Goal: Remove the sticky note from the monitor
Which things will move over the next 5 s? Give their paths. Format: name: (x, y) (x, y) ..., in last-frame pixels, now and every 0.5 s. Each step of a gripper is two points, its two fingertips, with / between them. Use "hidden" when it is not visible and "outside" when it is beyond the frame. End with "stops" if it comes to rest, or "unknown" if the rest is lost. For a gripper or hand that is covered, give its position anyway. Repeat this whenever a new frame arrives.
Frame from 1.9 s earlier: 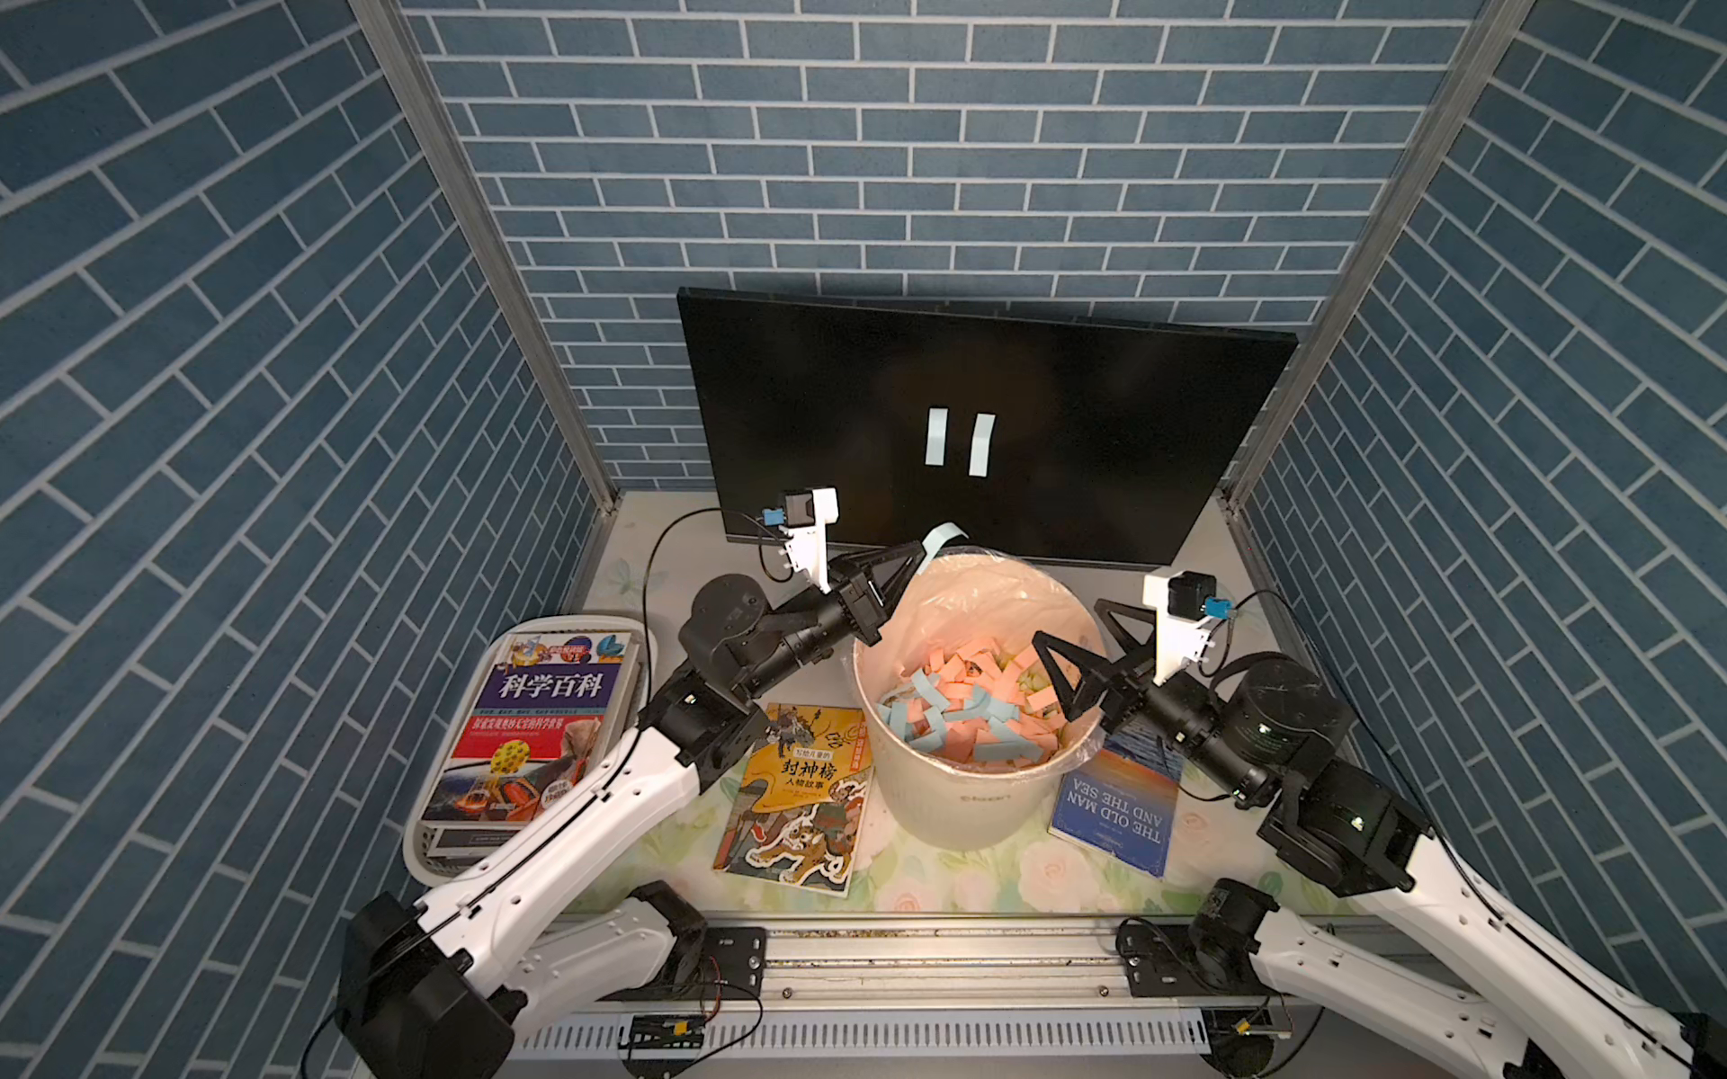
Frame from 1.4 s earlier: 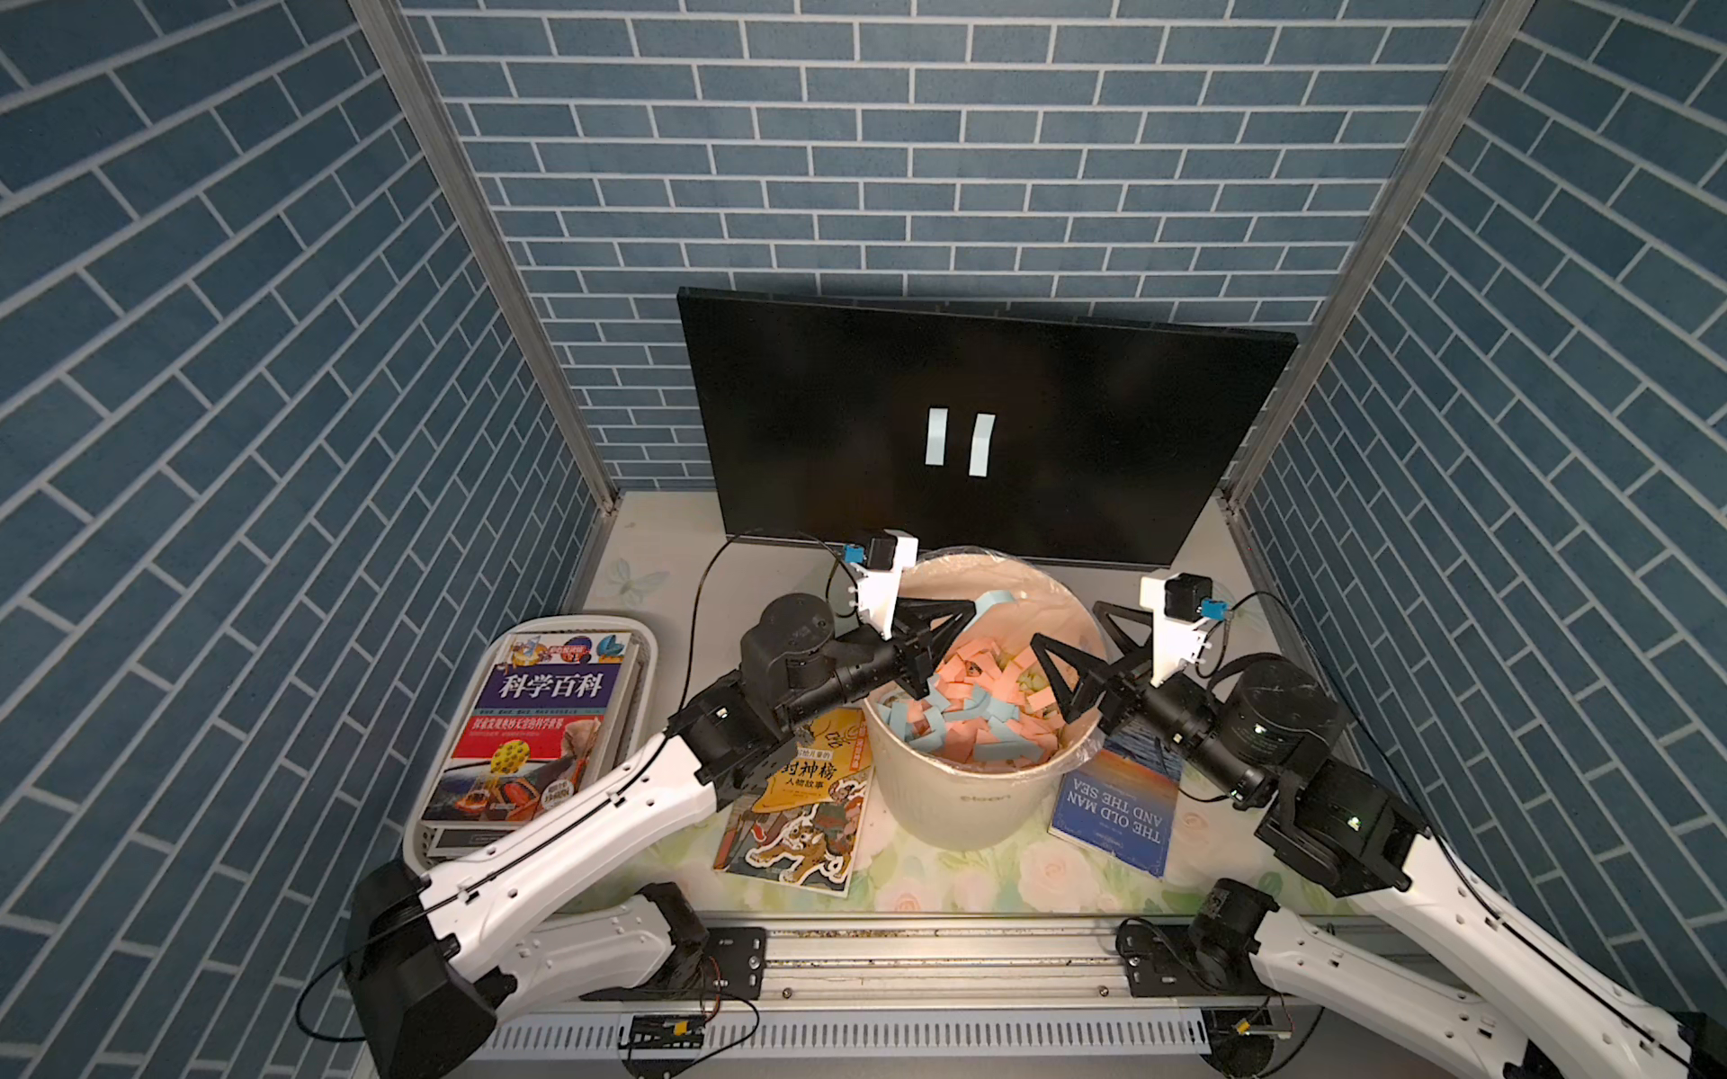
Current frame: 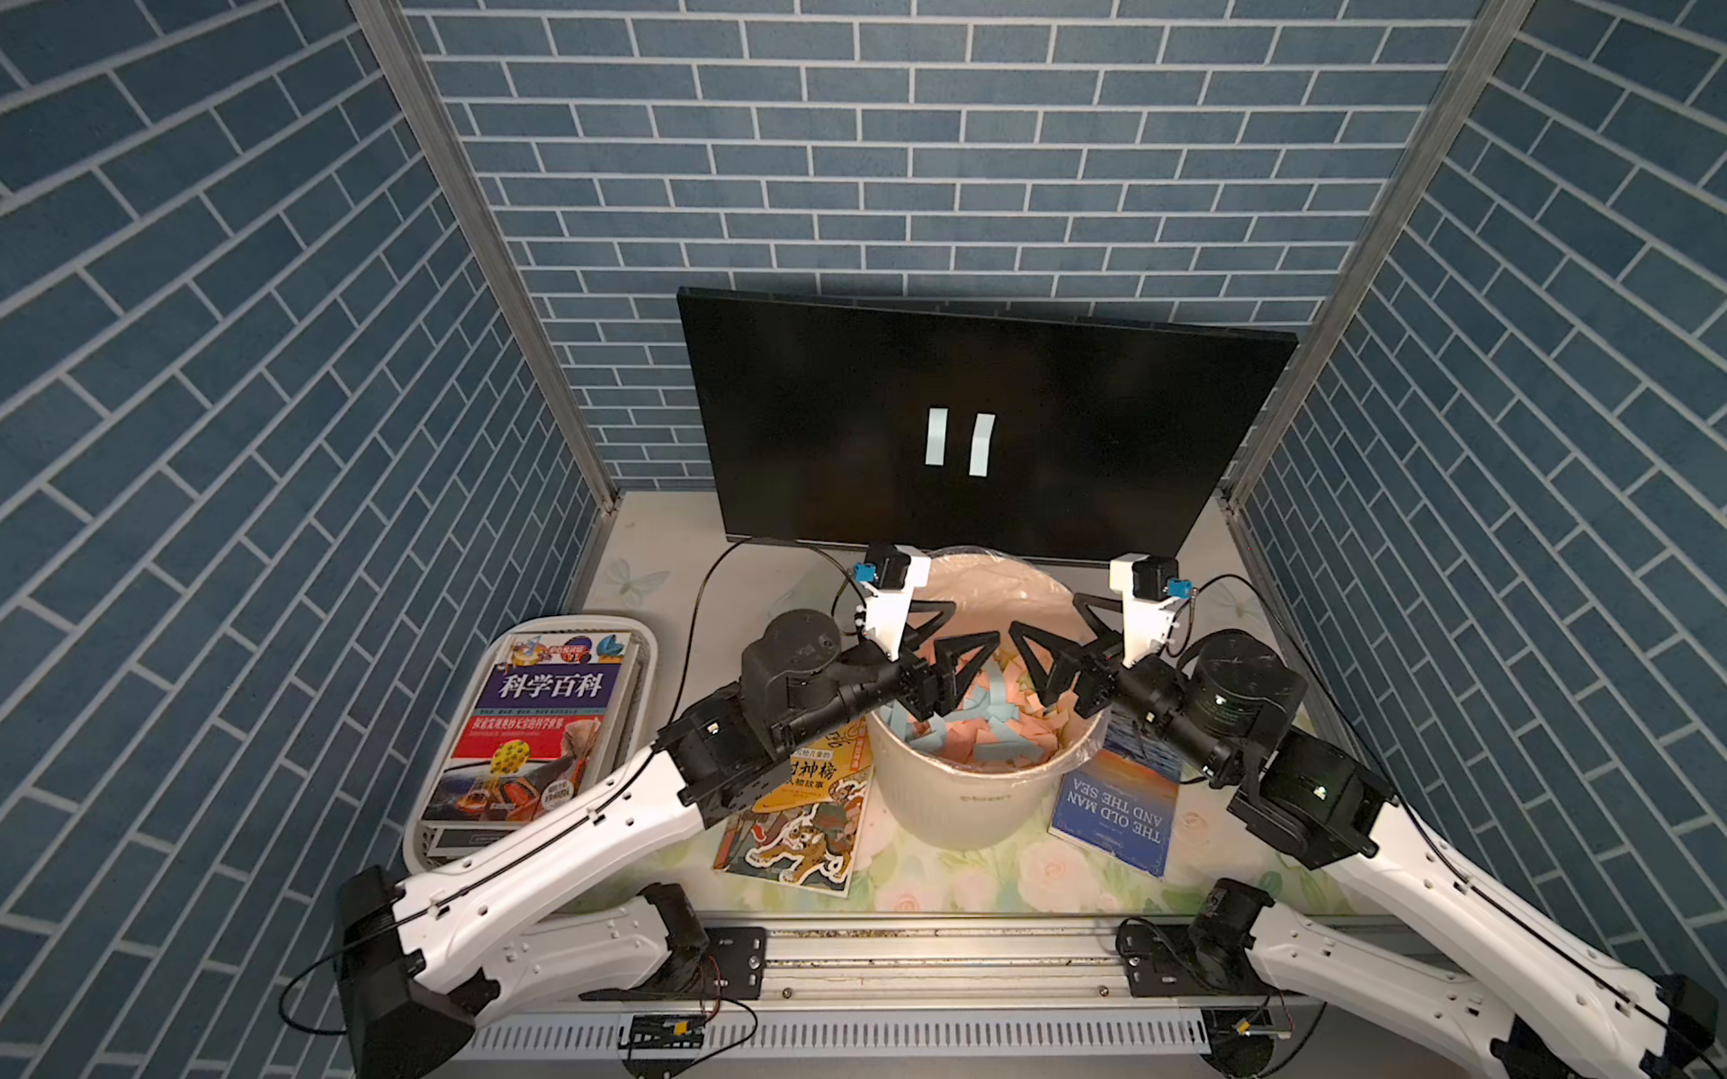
robot's left gripper: (955, 608)/(997, 638) (891, 594)/(956, 633) (833, 605)/(900, 638) (807, 613)/(875, 641) (796, 613)/(866, 640) stops
robot's right gripper: (1014, 626)/(1075, 599) (990, 600)/(1051, 575) (992, 553)/(1044, 540) (989, 513)/(1024, 513) (979, 482)/(1001, 487) (974, 474)/(991, 480) (969, 464)/(983, 469) (971, 459)/(977, 462) (972, 461)/(973, 461) (975, 458)/(976, 459) (987, 470)/(987, 470)

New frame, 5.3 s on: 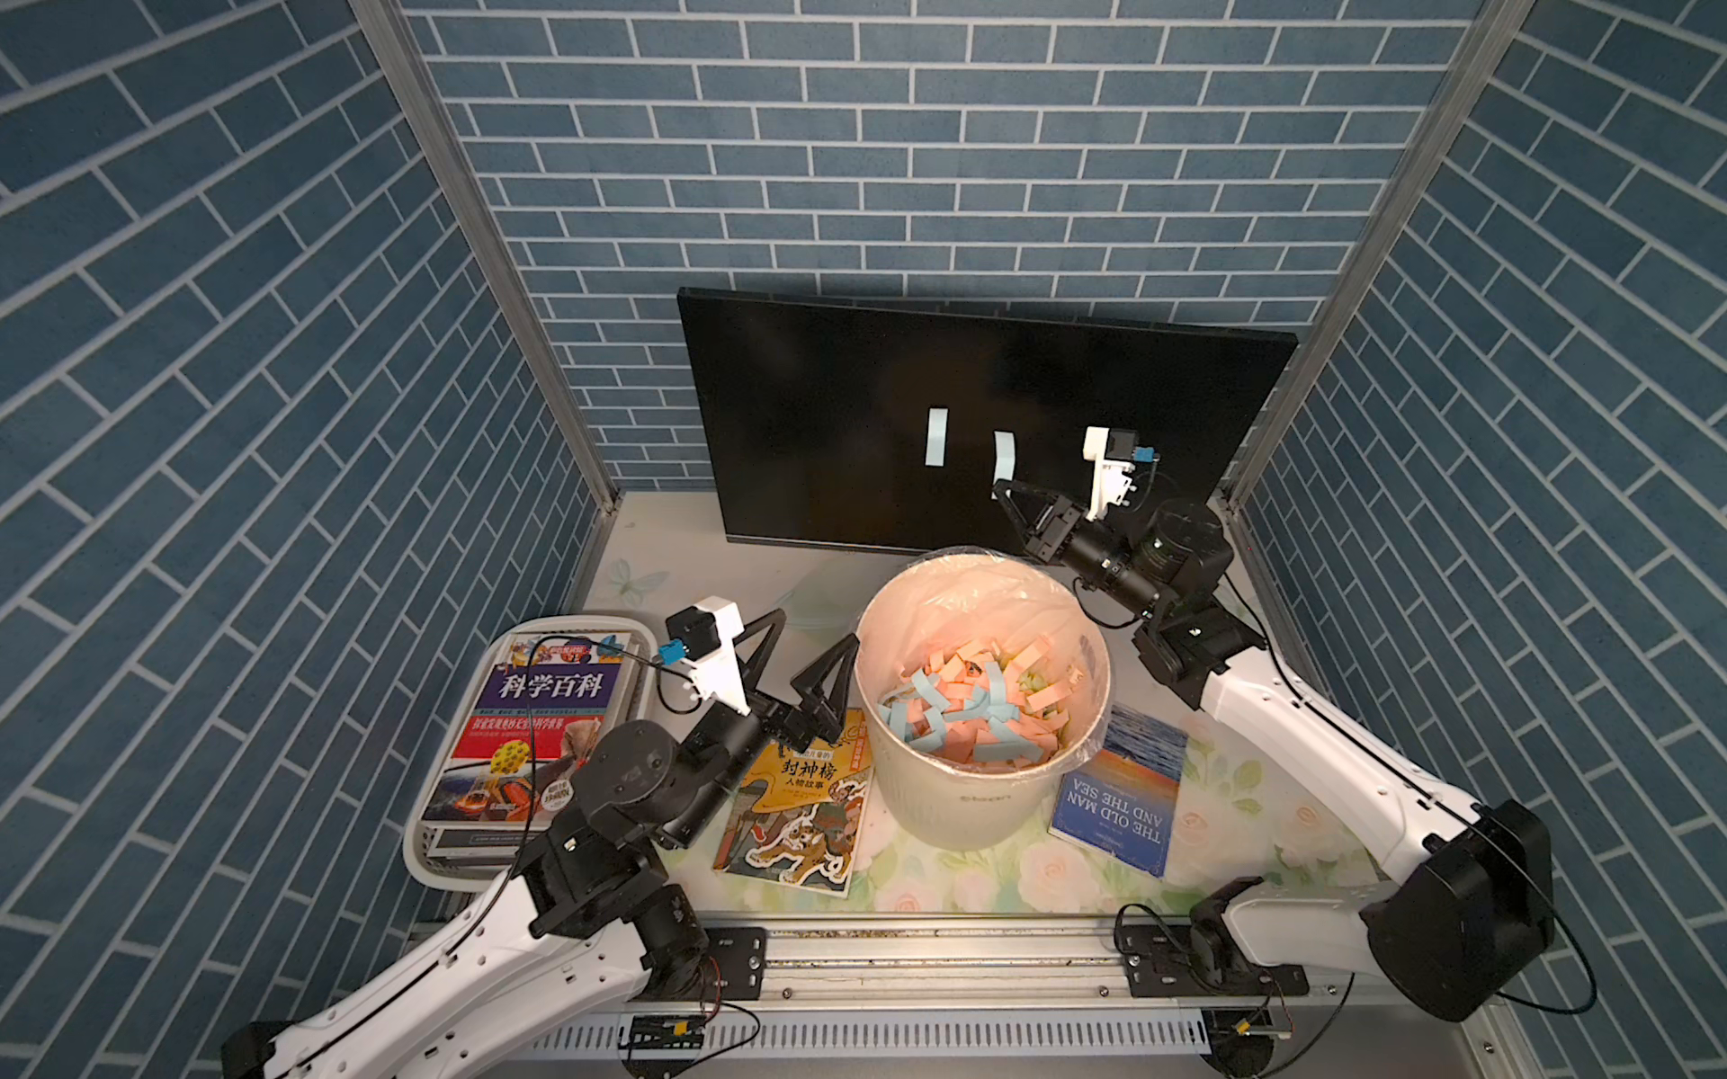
light blue sticky note: (1004, 461) (1009, 494) (980, 537) (973, 559) (966, 581) (962, 597) (969, 589) (971, 584) hidden (966, 580) (982, 580)
robot's left gripper: (788, 614)/(859, 640) (788, 614)/(859, 640) (788, 614)/(859, 640) (788, 614)/(857, 640) (787, 614)/(857, 640) (784, 614)/(854, 640) (785, 614)/(855, 640) (822, 608)/(891, 636) (908, 542)/(982, 570) (936, 525)/(1012, 549) (898, 533)/(971, 547)
robot's right gripper: (998, 484)/(999, 484) (1006, 515)/(1007, 515) (982, 561)/(983, 561) (964, 602)/(965, 601) (959, 614)/(961, 612) (951, 621)/(964, 610) (946, 622)/(971, 601) (942, 619)/(972, 594) (938, 617)/(968, 590) (948, 611)/(980, 588) (953, 620)/(985, 589)

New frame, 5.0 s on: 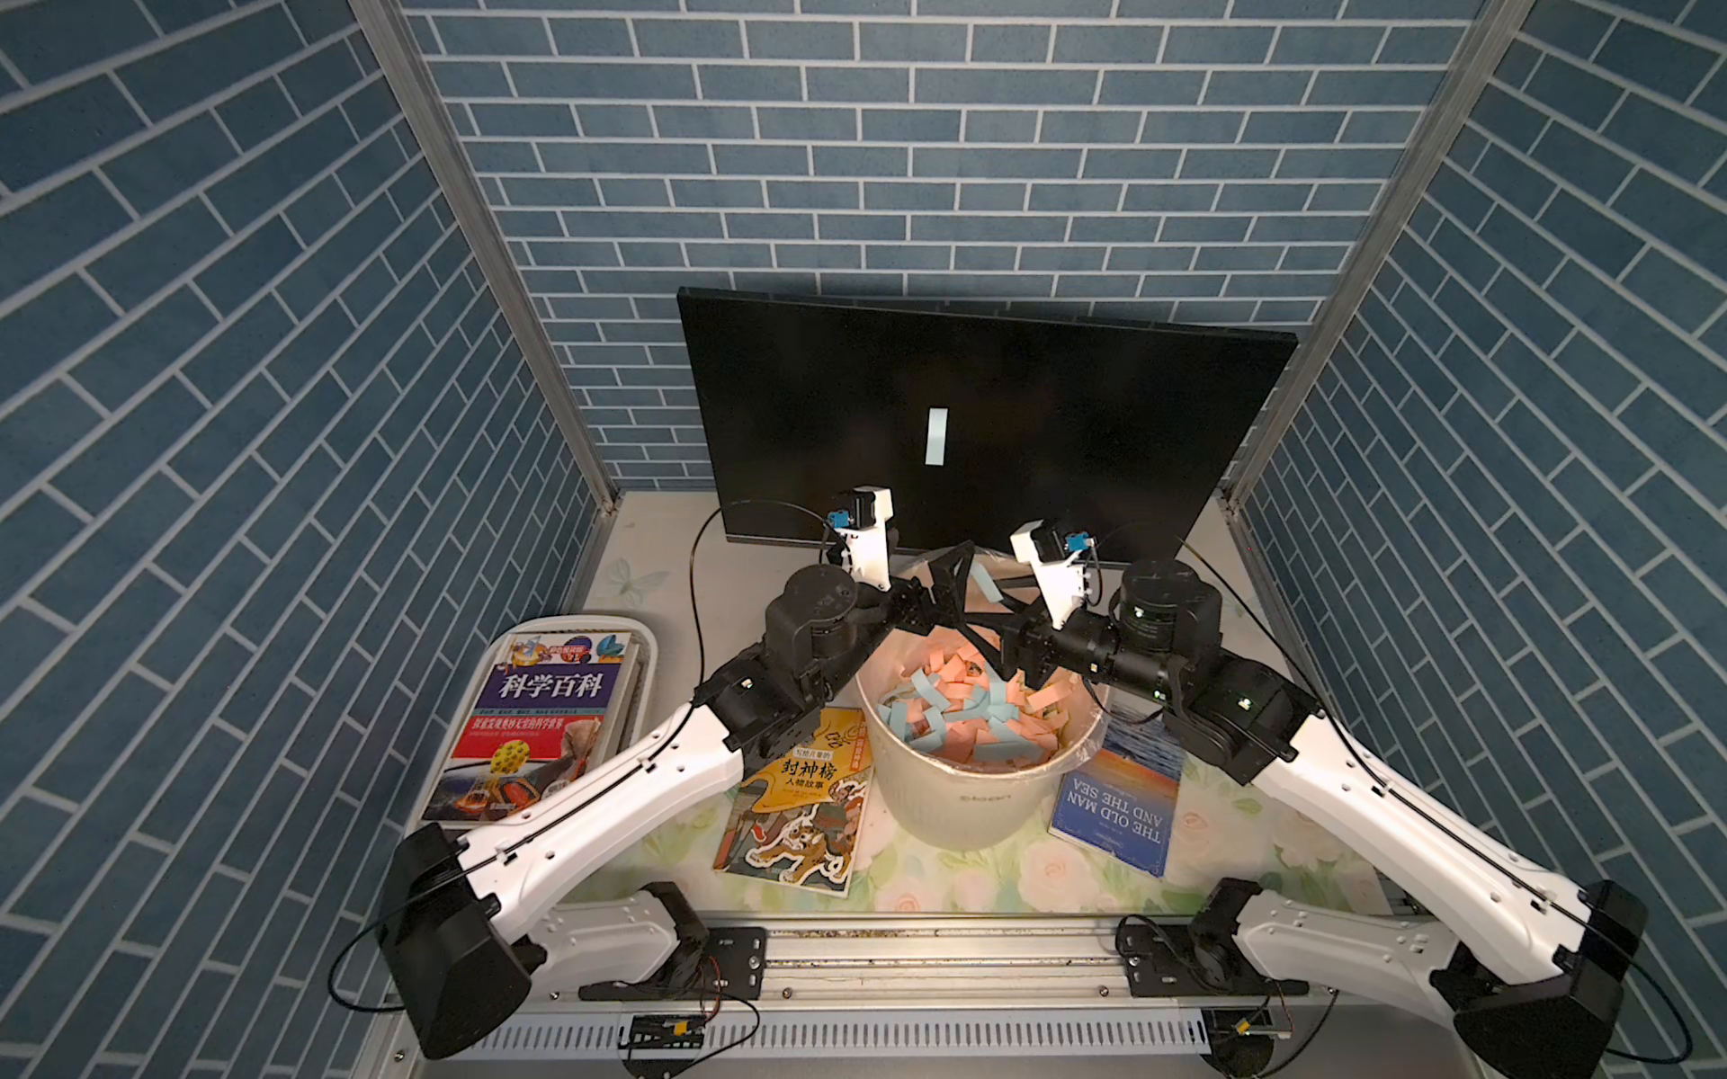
light blue sticky note: (982, 580) (988, 569) hidden hidden hidden hidden (1023, 615) (990, 666) stops
robot's left gripper: (898, 533)/(971, 547) (892, 526)/(965, 536) (893, 538)/(965, 549) (865, 539)/(938, 551) (862, 541)/(933, 556) (880, 556)/(949, 575) (852, 550)/(923, 566) (847, 551)/(918, 566) (833, 553)/(905, 569) (810, 563)/(883, 578) (797, 565)/(870, 581)
robot's right gripper: (953, 620)/(985, 589) (959, 611)/(994, 577) (966, 570)/(1000, 534) (982, 560)/(989, 553) (971, 577)/(1000, 549) (971, 576)/(997, 554) (1006, 578)/(1047, 562) (1021, 597)/(1063, 578) (973, 580)/(1004, 559) (942, 517)/(972, 507) (927, 472)/(953, 472)

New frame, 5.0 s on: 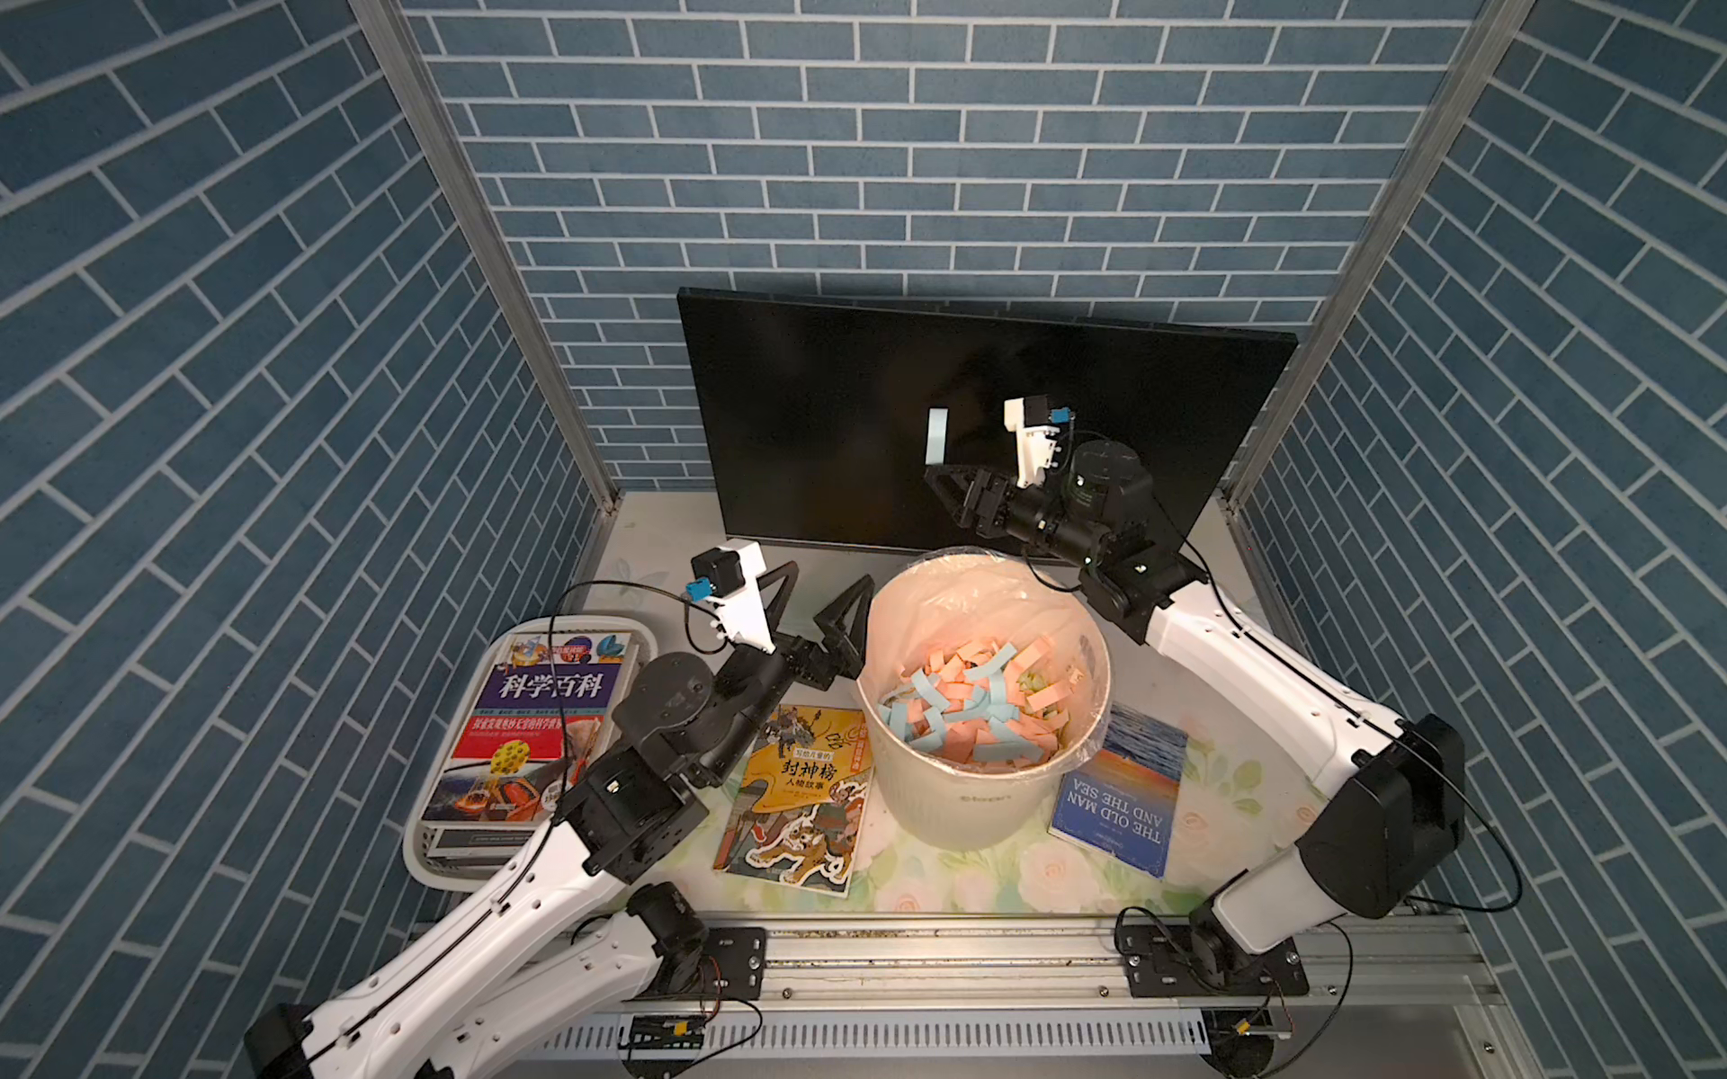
light blue sticky note: (936, 437) (936, 435) (934, 434) (940, 452) (963, 480) (971, 552) (971, 622) (971, 682) (971, 707) stops
robot's right gripper: (927, 472)/(953, 472) (927, 451)/(940, 454) (933, 448)/(933, 448) (939, 464)/(939, 464) (966, 488)/(966, 487) (978, 560)/(979, 559) (977, 629)/(977, 628) (974, 643)/(989, 631) (972, 648)/(996, 627) (972, 642)/(1000, 619) (1013, 605)/(1085, 574)

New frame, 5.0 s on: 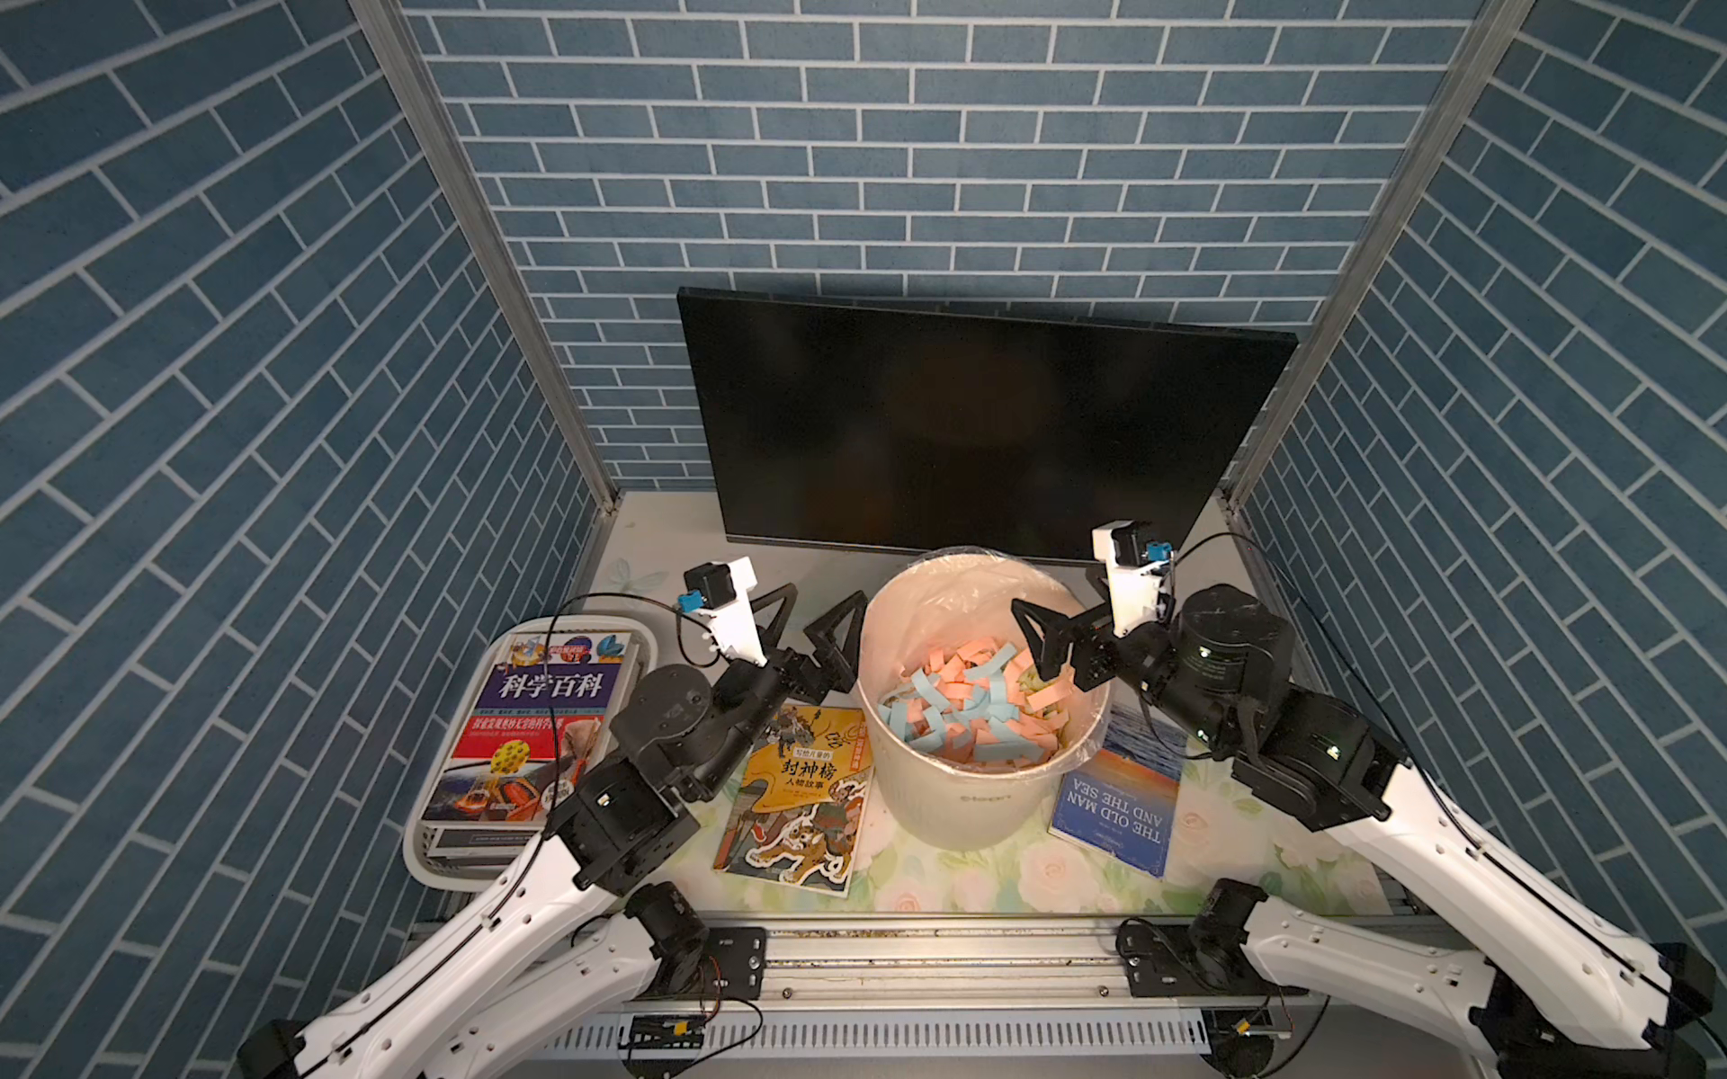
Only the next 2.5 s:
robot's left gripper: (794, 588)/(862, 596) (730, 590)/(811, 583) (673, 632)/(750, 606) (632, 658)/(704, 628) (647, 660)/(718, 644) (647, 641)/(718, 625)
robot's right gripper: (1016, 603)/(1088, 573) (1163, 588)/(1257, 601) (1182, 669)/(1260, 697) (1185, 669)/(1261, 695) (1172, 632)/(1246, 650) (1156, 632)/(1228, 644)

